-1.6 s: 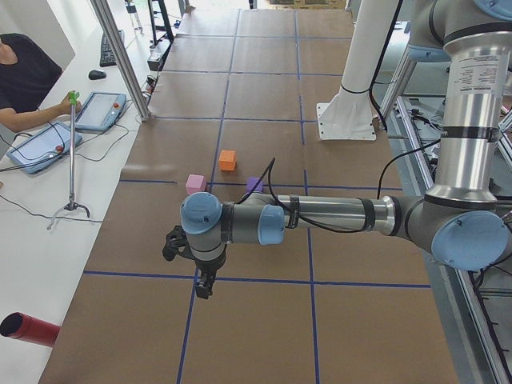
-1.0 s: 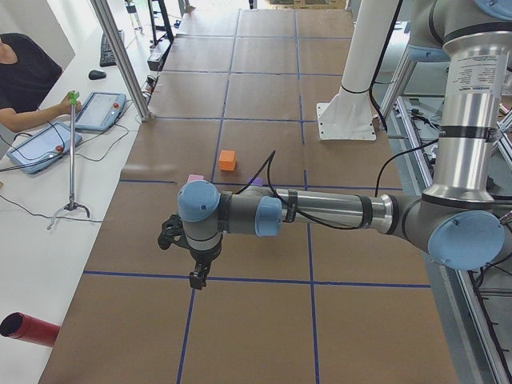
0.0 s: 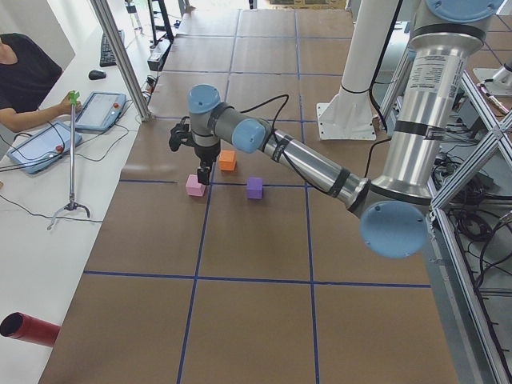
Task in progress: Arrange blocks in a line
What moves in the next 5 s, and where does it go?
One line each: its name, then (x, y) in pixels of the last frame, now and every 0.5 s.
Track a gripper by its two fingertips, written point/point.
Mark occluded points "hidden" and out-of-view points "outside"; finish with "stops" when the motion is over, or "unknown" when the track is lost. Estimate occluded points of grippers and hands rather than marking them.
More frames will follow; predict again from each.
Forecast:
black robot gripper: (202, 184)/(206, 180) (206, 171)/(211, 169) (211, 157)/(216, 158) (218, 155)/(223, 157) (224, 158)/(229, 159) (225, 161)/(231, 163) (225, 164)/(231, 163) (225, 166)/(229, 161) (224, 166)/(228, 158) (223, 161)/(226, 154) (222, 161)/(226, 154)

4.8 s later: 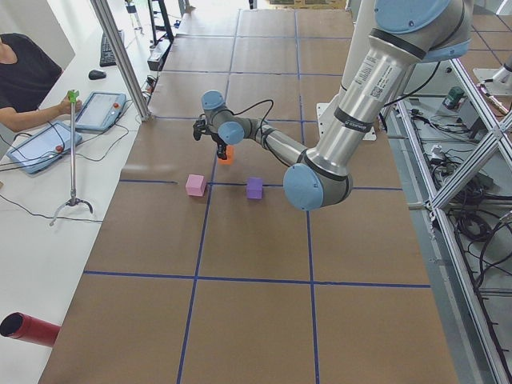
orange block: (225, 154) (226, 161) (226, 167) (227, 173) (227, 180) (228, 185) (231, 186) stops
black robot gripper: (222, 158)/(226, 152) (222, 165)/(226, 158) (222, 171)/(227, 164) (222, 177)/(227, 171) (222, 185)/(227, 178) (223, 189)/(227, 182) (225, 191)/(229, 184) (225, 191)/(229, 184) (224, 190)/(228, 183) (205, 189)/(210, 184) (186, 213)/(193, 212)

